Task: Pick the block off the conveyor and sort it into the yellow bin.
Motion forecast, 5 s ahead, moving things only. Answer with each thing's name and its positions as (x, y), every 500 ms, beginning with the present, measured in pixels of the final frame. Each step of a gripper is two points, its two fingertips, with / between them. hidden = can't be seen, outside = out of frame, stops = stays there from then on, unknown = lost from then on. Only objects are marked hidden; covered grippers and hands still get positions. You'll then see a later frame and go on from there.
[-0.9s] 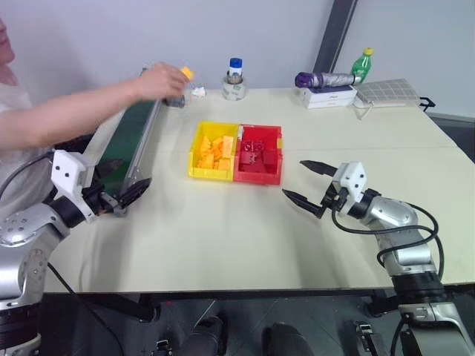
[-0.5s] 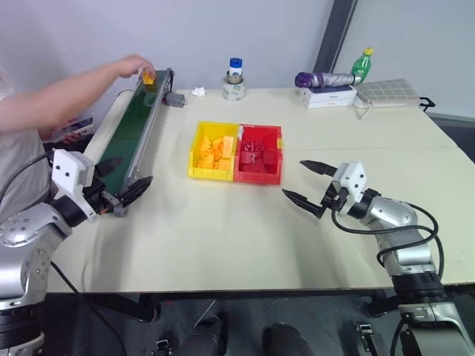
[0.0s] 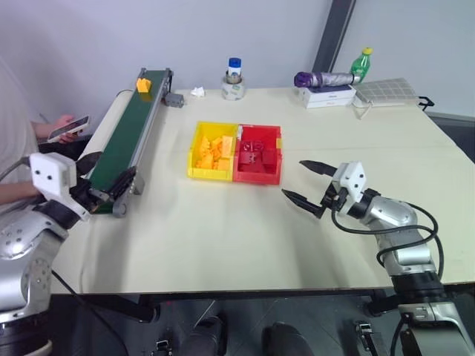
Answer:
yellow toy block: (144, 85) (142, 93) (139, 102) (135, 112) (128, 123) (122, 134) (114, 148) (155, 135) (196, 122) (209, 132) (216, 145)
left gripper: (102, 152)/(136, 167) (67, 184)/(109, 185) (61, 191)/(104, 190) (59, 189)/(102, 188) (73, 170)/(112, 169) (91, 149)/(124, 150) (101, 150)/(127, 150) (143, 135)/(166, 135) (185, 121)/(205, 121) (167, 132)/(190, 142) (131, 151)/(159, 171)

